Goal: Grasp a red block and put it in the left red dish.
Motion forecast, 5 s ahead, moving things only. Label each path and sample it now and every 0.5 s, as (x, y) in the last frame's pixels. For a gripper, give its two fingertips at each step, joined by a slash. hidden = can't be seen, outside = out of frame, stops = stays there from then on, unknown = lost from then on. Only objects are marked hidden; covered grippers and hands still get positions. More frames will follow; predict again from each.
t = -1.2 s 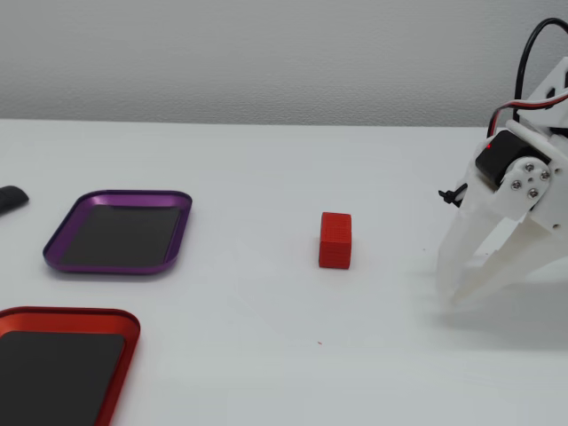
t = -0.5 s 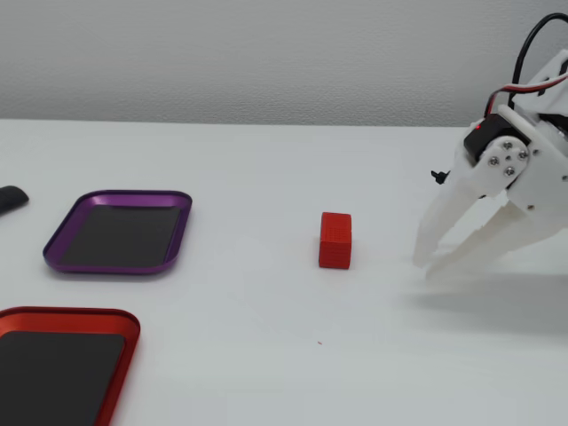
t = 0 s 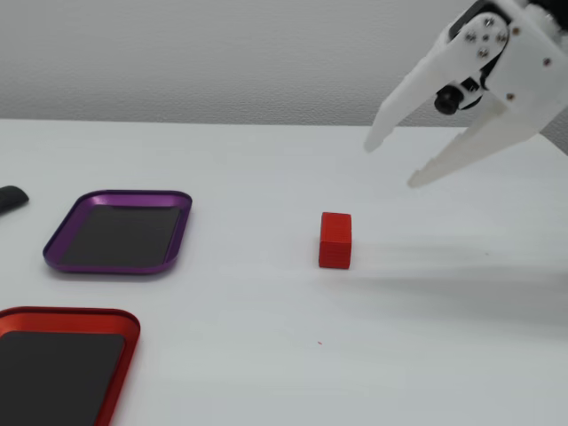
red block: (335, 241) (335, 241) (335, 241) (335, 241) (337, 240) (342, 218) (337, 121) (302, 99) (200, 225) (81, 347) (21, 391)
white robot gripper: (367, 150)/(409, 185) (340, 172)/(396, 206) (312, 194)/(384, 228) (289, 216)/(370, 248) (293, 237)/(357, 258) (320, 227)/(357, 241) (318, 113)/(343, 159) (281, 84)/(313, 144) (169, 218)/(230, 257) (41, 344)/(109, 369) (0, 371)/(52, 399)

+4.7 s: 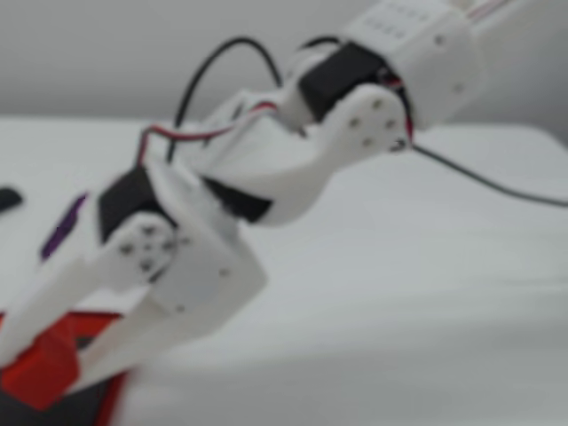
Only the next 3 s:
red block: (41, 364) (8, 409) (4, 415) stops
white robot gripper: (0, 359)/(64, 390) (0, 378)/(45, 404) (19, 384)/(102, 403) (224, 110)/(266, 164) (328, 64)/(362, 126) (363, 171)/(414, 222) (391, 256)/(455, 298)

